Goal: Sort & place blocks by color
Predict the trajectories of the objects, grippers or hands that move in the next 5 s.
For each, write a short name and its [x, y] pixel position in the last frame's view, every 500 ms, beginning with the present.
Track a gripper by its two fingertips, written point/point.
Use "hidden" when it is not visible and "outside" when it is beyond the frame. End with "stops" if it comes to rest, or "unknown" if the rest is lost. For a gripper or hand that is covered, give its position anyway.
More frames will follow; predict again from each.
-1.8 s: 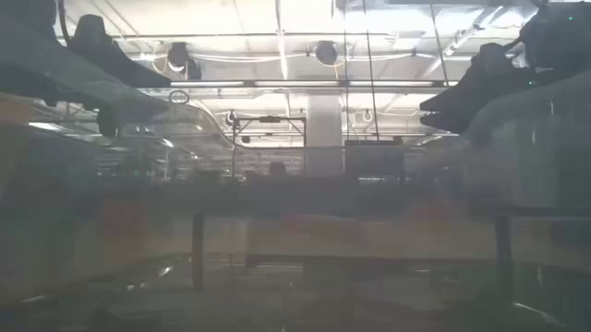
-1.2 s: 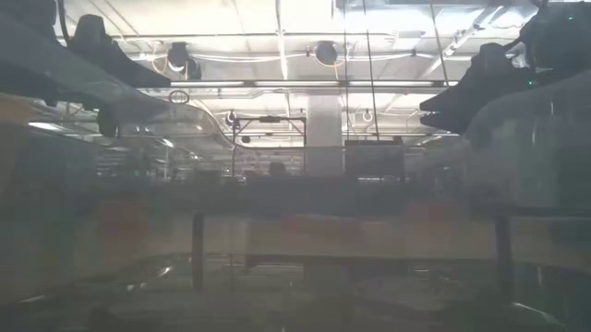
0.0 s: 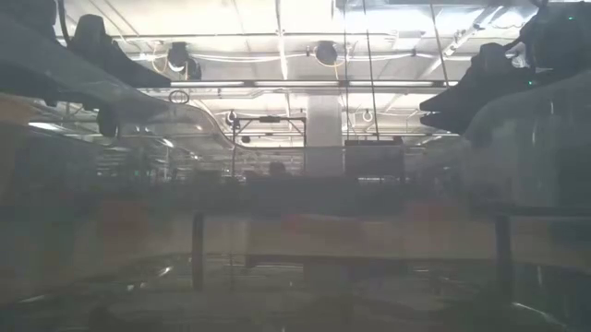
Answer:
robot's left gripper: [172, 104]/[172, 83] [172, 104]/[172, 83] [173, 93]/[174, 71] [181, 98]/[185, 79] [181, 111]/[193, 96] [160, 150]/[178, 145] [154, 176]/[173, 172] [156, 175]/[175, 172] [152, 183]/[173, 183] [155, 190]/[176, 190] [150, 179]/[164, 184]

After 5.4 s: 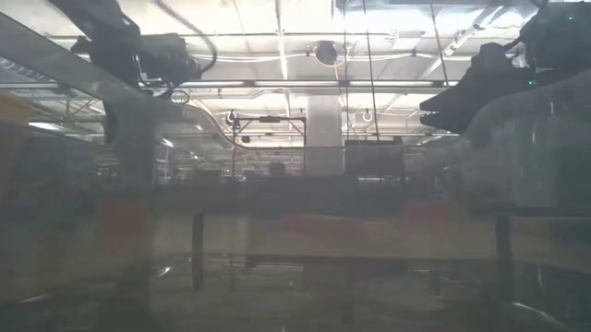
robot's left gripper: [144, 175]/[143, 182] [157, 175]/[146, 183] [155, 194]/[139, 203] [155, 205]/[141, 214] [154, 205]/[150, 209] [181, 196]/[179, 200] [266, 125]/[267, 126] [284, 133]/[287, 134] [289, 159]/[294, 161] [254, 137]/[263, 133] [144, 162]/[140, 163]

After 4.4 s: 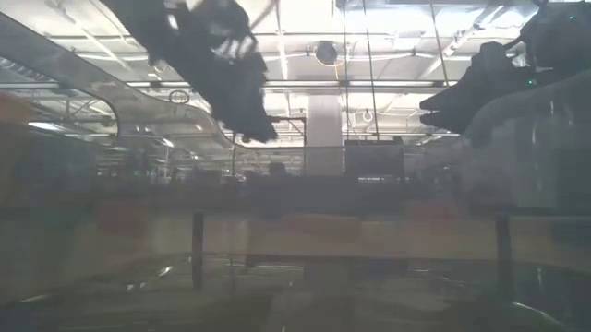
red cube block: [122, 218] [122, 218] [122, 218] [122, 218] [122, 218] [133, 214] [187, 186] [219, 128] [222, 61] [223, 21] [206, 7]
robot's left gripper: [268, 140]/[276, 138] [165, 155]/[168, 157] [122, 182]/[106, 187] [126, 203]/[111, 211] [133, 212]/[124, 217] [131, 213]/[128, 215] [181, 188]/[178, 188] [238, 124]/[235, 116] [237, 63]/[228, 43] [238, 23]/outside outside

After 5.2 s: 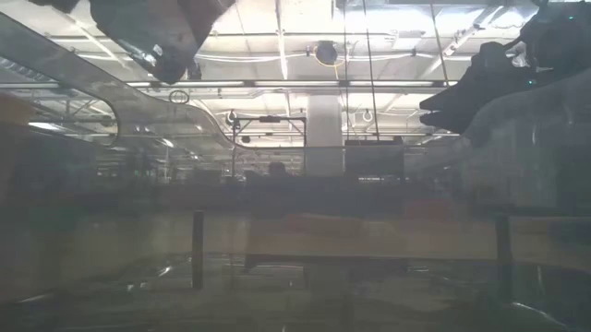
red cube block: [201, 4] [173, 235] stops
robot's left gripper: outside outside [274, 67]/[253, 19] [314, 107]/[308, 78] [316, 128]/[305, 115] [319, 145]/[296, 151] [339, 188]/[318, 195] [339, 198]/[312, 210] [343, 195]/[315, 208] [373, 155]/[351, 165] [357, 196]/[332, 206]

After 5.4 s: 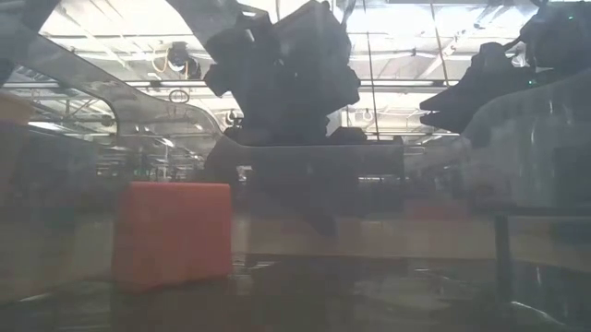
tan wooden block: [328, 227] [329, 227] [367, 178] [427, 89] [429, 18] [384, 3] [386, 8] [388, 14] [389, 18] stops
robot's left gripper: [352, 219]/[327, 229] [344, 225]/[329, 231] [378, 177]/[369, 178] [455, 72]/[457, 60] outside outside [390, 2]/outside [391, 10]/outside [392, 9]/outside [394, 13]/outside [394, 14]/outside
robot's right gripper: [421, 128]/[422, 139] [421, 128]/[422, 139] [421, 128]/[422, 139] [421, 128]/[422, 139] [420, 112]/[420, 125] [424, 77]/[420, 94] [434, 47]/[424, 69] [416, 40]/[404, 69] [397, 36]/[388, 57] [382, 28]/[374, 49] [378, 34]/[375, 46]

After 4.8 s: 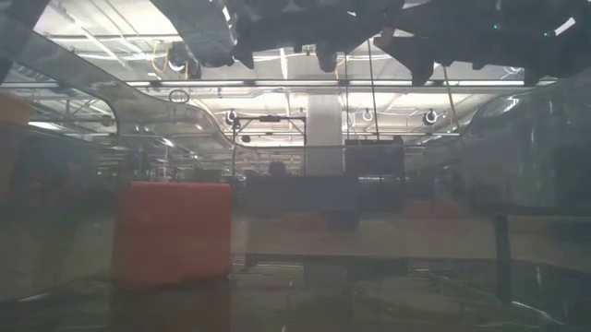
tan wooden block: [388, 21] [389, 24] [406, 46] [440, 45] [477, 30] hidden hidden hidden hidden hidden hidden
robot's left gripper: [394, 14]/outside [393, 18]/outside [384, 45]/[396, 26] [338, 102]/[349, 90] [315, 125]/[328, 117] [284, 137]/[295, 131] [246, 99]/[254, 88] [240, 101]/[245, 92] [251, 109]/[258, 100] [302, 164]/[307, 159] [327, 181]/[325, 180]
robot's right gripper: [379, 32]/[373, 51] [379, 34]/[375, 45] [394, 76]/[394, 84] [430, 51]/[426, 70] outside outside outside outside outside [496, 127]/[494, 156] [463, 149]/[459, 162]

